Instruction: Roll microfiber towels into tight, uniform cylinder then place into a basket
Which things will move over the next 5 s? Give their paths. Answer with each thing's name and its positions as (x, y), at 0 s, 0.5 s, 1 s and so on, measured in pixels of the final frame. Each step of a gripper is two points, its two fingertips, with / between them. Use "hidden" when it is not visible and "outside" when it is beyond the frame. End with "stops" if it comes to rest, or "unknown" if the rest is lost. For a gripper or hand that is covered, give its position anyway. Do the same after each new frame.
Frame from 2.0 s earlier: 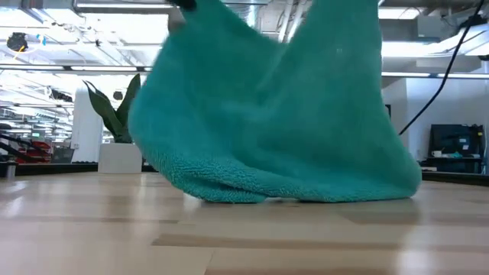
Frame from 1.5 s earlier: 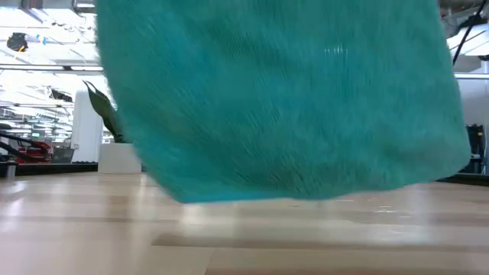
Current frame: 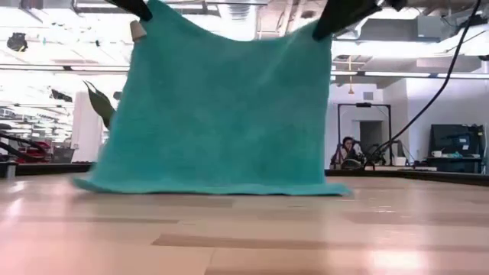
teal microfiber towel: (220, 116) (235, 73) (244, 76) (243, 114) (242, 151) (242, 161) (243, 165) (243, 168) (243, 168) (245, 181) (243, 187)
robot's left gripper: (149, 17)/(149, 17) outside outside (127, 65)/(127, 65) (157, 101)/(157, 101) (138, 109)/(138, 109) (121, 114)/(121, 114) (106, 121)/(106, 121) (103, 122)/(103, 122) (106, 122)/(98, 122) (124, 119)/(118, 119)
robot's right gripper: (318, 38)/(318, 38) outside outside (358, 61)/(359, 61) (329, 99)/(329, 99) (340, 99)/(340, 98) (367, 135)/(367, 135) (373, 137)/(373, 137) (378, 141)/(378, 141) (378, 139)/(377, 139) (396, 145)/(388, 147)

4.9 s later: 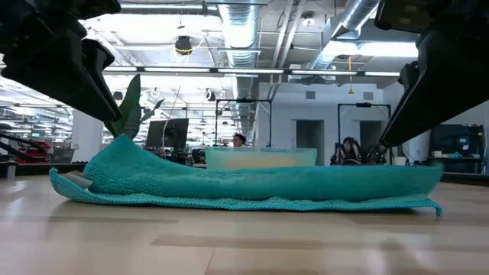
teal microfiber towel: (243, 186) (244, 192) (244, 192) (241, 192) (232, 189) (232, 184) (235, 183) (233, 184) (237, 185) (226, 194) (223, 196)
robot's left gripper: (121, 118)/(115, 119) (133, 121)/(130, 121) (132, 121)/(130, 121) (136, 119)/(133, 118) (136, 118)/(134, 118) (136, 118)/(134, 118) (136, 118)/(134, 118) (162, 124)/(163, 125) (175, 187)/(175, 191) (189, 196)/(189, 190) (195, 134)/(194, 125)
robot's right gripper: (392, 144)/(386, 145) (373, 143)/(369, 146) (356, 147)/(360, 156) (386, 203)/(389, 209) (364, 220)/(370, 221) (319, 177)/(320, 177) (311, 156)/(312, 156) (307, 157)/(313, 155) (331, 139)/(338, 136) (332, 133)/(338, 131) (316, 133)/(324, 133)

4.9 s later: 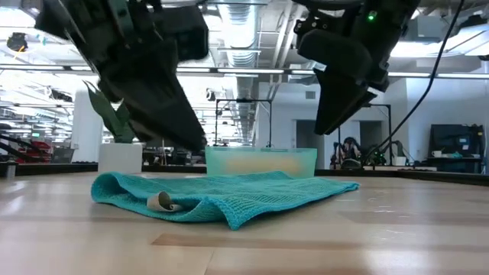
teal microfiber towel: (223, 196) (223, 196) (223, 196) (226, 194) (218, 188) (212, 185) (219, 186) (249, 188) (266, 189) stops
robot's left gripper: (203, 149)/(202, 139) (157, 106)/(157, 104) (154, 109)/(155, 108) stops
robot's right gripper: (316, 133)/(324, 132) (303, 129)/(312, 130) (305, 165)/(313, 163) (304, 186)/(312, 185) (261, 167)/(268, 164) (256, 128)/(260, 126) (224, 187)/(228, 186) (310, 201)/(307, 198) (323, 98)/(317, 96) (413, 45)/(410, 43) (418, 91)/(418, 93)

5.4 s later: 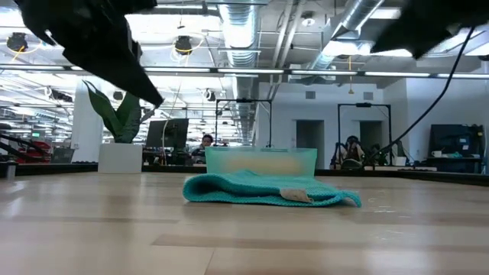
teal microfiber towel: (266, 189) (266, 189) (266, 189) (266, 189) (266, 189) (266, 189) (266, 189) (266, 189) (266, 189) (268, 182) (266, 153)
robot's left gripper: (161, 102)/(160, 101) (171, 63)/(162, 61) (191, 83)/(181, 88) (200, 41)/(189, 42) (193, 119)/(181, 125) (207, 133)/(185, 146) (223, 157)/(207, 181) (215, 178)/(201, 200) (209, 193)/(198, 211) (195, 210)/(194, 211) (163, 139)/(163, 139)
robot's right gripper: (382, 42)/(374, 52) outside/(349, 7) outside outside/(347, 8) (304, 82)/(297, 86) (340, 95)/(317, 103) (356, 111)/(330, 118) (348, 207)/(325, 190) (332, 211)/(319, 201) (324, 202)/(323, 201) (333, 115)/(332, 115)

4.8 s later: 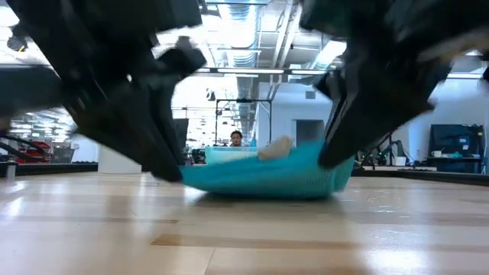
teal microfiber towel: (269, 176) (261, 118) (280, 159) (293, 182) (299, 183) (302, 184) (305, 184) stops
robot's left gripper: (175, 180)/(175, 180) (143, 65)/(143, 65) (214, 109)/(214, 109) (230, 152)/(230, 152) (221, 157)/(220, 165) (215, 138)/(210, 146) (269, 149)/(269, 156) (253, 192)/(252, 198) stops
robot's right gripper: (330, 168)/(328, 168) (335, 4)/(334, 4) (349, 110)/(348, 110) (345, 167)/(345, 167) (341, 168)/(341, 167) (350, 168)/(350, 167) (352, 171)/(352, 170) (348, 169)/(348, 168) (356, 169)/(359, 162) (398, 155)/(399, 145) (381, 73)/(382, 75)

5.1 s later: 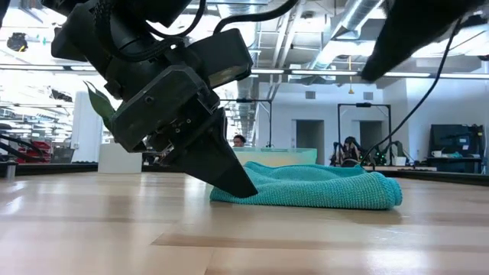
teal microfiber towel: (306, 187) (306, 186) (308, 187) (309, 185) (307, 184) (306, 184) (306, 184) (306, 184) (306, 184) (306, 184) (293, 183)
robot's left gripper: (250, 193)/(251, 198) (247, 195)/(251, 198) (246, 195)/(250, 197) (226, 157)/(227, 164) (215, 109)/(214, 117) (215, 68)/(215, 75) (214, 73)/(214, 80) (218, 77)/(219, 84) (217, 80)/(217, 87) (217, 80)/(217, 87) (207, 90)/(205, 97)
robot's right gripper: (367, 77)/(367, 81) (342, 161)/(339, 158) (388, 219)/(381, 211) (372, 212)/(366, 203) (366, 144)/(359, 140) (361, 90)/(358, 87) (338, 158)/(339, 152) (321, 133)/(323, 131) (314, 154)/(315, 151) (314, 174)/(316, 171) (297, 182)/(301, 180)

